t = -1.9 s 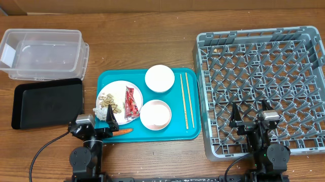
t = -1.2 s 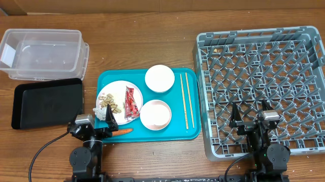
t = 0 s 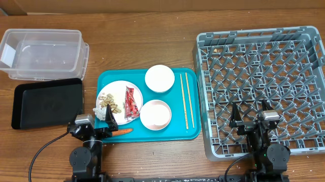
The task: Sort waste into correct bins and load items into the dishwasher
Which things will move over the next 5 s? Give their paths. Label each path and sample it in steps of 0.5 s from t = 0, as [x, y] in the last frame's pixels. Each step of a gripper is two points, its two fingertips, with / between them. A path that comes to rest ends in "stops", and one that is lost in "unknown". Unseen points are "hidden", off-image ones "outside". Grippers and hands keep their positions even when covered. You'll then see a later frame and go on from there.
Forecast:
red wrapper: [131, 103] [131, 103] [131, 103] [131, 103] [131, 103] [131, 103] [131, 103] [132, 105] [121, 93] [81, 60] [47, 49]
robot's left gripper: [82, 109]/[108, 105] [80, 109]/[107, 105] [79, 111]/[106, 106] [83, 104]/[110, 100] [93, 97]/[119, 94] [105, 98]/[129, 94] [120, 98]/[140, 95] [133, 95]/[133, 95] [124, 80]/[124, 80] [75, 40]/[75, 40] [30, 28]/[30, 28]
robot's right gripper: [233, 104]/[260, 101] [235, 103]/[261, 101] [244, 99]/[271, 103] [245, 91]/[274, 96] [236, 99]/[264, 103] [237, 100]/[265, 104] [237, 101]/[265, 105] [237, 102]/[265, 106] [237, 102]/[265, 106] [237, 103]/[265, 107] [237, 105]/[265, 109]

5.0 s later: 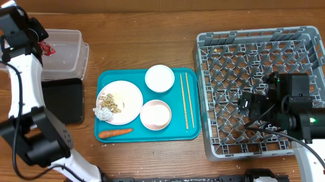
red wrapper: [47, 49] [63, 57] hidden [66, 56] stops
crumpled white paper ball: [104, 113] [104, 113] [104, 113] [104, 113] [104, 113] [106, 115] [92, 88] [56, 55] [54, 59] hidden hidden
robot's left gripper: [30, 28]/[30, 28] [33, 50]/[56, 39] [73, 81]/[96, 67] [95, 117]/[118, 105] [91, 115]/[111, 105] [102, 112]/[102, 112] [90, 79]/[90, 79] [42, 45]/[42, 45] [38, 50]/[55, 39] [97, 56]/[117, 49] [130, 96]/[151, 98]
robot's right gripper: [237, 105]/[265, 109] [237, 106]/[265, 111] [239, 105]/[267, 110] [239, 106]/[268, 111] [239, 105]/[268, 111] [239, 105]/[268, 110] [240, 105]/[269, 110] [241, 104]/[269, 109] [241, 104]/[269, 109] [243, 97]/[271, 103] [245, 106]/[274, 114]

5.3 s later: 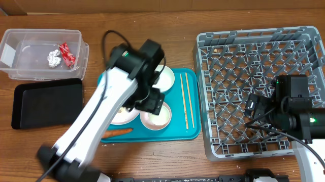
white cup: [157, 114] [157, 114] [157, 114] [169, 93] [181, 72] [189, 71] [198, 76] [205, 79] [211, 78] [233, 81] [293, 103]
robot's left gripper: [134, 107]/[157, 112] [135, 106]/[155, 109] [147, 112]/[152, 113] [147, 103]/[147, 103] [165, 70]/[165, 70] [189, 79]/[190, 79] [192, 79]/[192, 79] [193, 80]/[193, 80] [190, 82]/[194, 79] [139, 73]/[146, 68] [114, 68]/[122, 64]
robot's right gripper: [247, 107]/[276, 115] [247, 107]/[276, 115] [247, 107]/[276, 115] [249, 106]/[278, 115] [219, 81]/[238, 81] [206, 90]/[208, 81] [209, 90]/[206, 80] [208, 89]/[207, 81] [208, 88]/[207, 81] [233, 80]/[243, 83] [303, 108]/[316, 123]

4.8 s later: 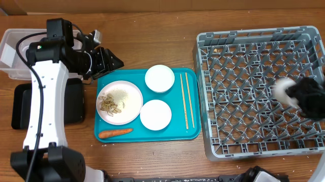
white cup: [286, 92] [304, 120] [298, 121] [297, 118] [297, 118] [297, 118] [297, 118] [297, 118] hidden [297, 118] hidden
pink bowl: [155, 115] [155, 115] [155, 115] [155, 115] [155, 115] [155, 115] [156, 115] [158, 113] [207, 50] hidden [311, 51]
robot's left gripper: [115, 69]/[123, 64] [113, 69]/[121, 65] [116, 70]/[125, 65] [118, 71]/[127, 66] [136, 68]/[151, 69] [109, 84]/[126, 80] [76, 89]/[92, 79] [76, 87]/[92, 76] [76, 84]/[92, 74] [75, 79]/[91, 68] [76, 79]/[91, 69]
robot's right gripper: [284, 92]/[297, 104] [302, 113]/[315, 127] [296, 106]/[315, 128] [294, 104]/[312, 127] [256, 80]/[274, 91] [183, 93]/[202, 88] [165, 109]/[179, 106] [171, 114]/[171, 114] [227, 48]/[227, 48] outside [316, 58]/[316, 58]

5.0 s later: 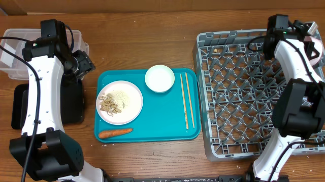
pink bowl: [311, 51] [298, 48] hidden hidden [279, 65] stops
white bowl: [159, 78] [159, 78] [159, 78] [159, 78] [159, 78] [161, 76] [186, 60] [255, 31] [256, 47] [252, 63] hidden
robot's right gripper: [316, 58]/[316, 58] [291, 65]/[299, 65] [263, 68]/[280, 70] [203, 52]/[225, 54] [164, 75]/[180, 75] [170, 81]/[174, 81] [195, 57]/[195, 57] [271, 41]/[271, 41] [275, 69]/[275, 69] [254, 76]/[256, 77] [236, 85]/[255, 90]

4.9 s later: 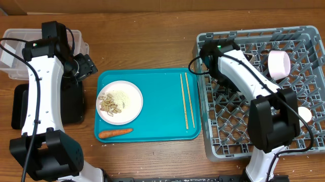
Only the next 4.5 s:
wooden chopstick: [184, 101] [184, 101] [184, 101] [184, 101] [184, 101] [184, 101] [183, 102] [183, 104] [208, 87] [211, 99]
robot's left gripper: [75, 84]/[94, 72] [75, 84]/[94, 72] [77, 85]/[97, 74] [99, 88]/[121, 80] [99, 90]/[121, 82] [99, 90]/[122, 81] [99, 86]/[122, 78] stops
robot's right gripper: [237, 86]/[254, 90] [222, 50]/[251, 60] [182, 71]/[208, 73] [181, 80]/[205, 81] [181, 105]/[196, 104] [172, 109]/[185, 107] [176, 110]/[186, 108] [184, 111]/[184, 111] [199, 86]/[199, 86] [213, 107]/[218, 106]

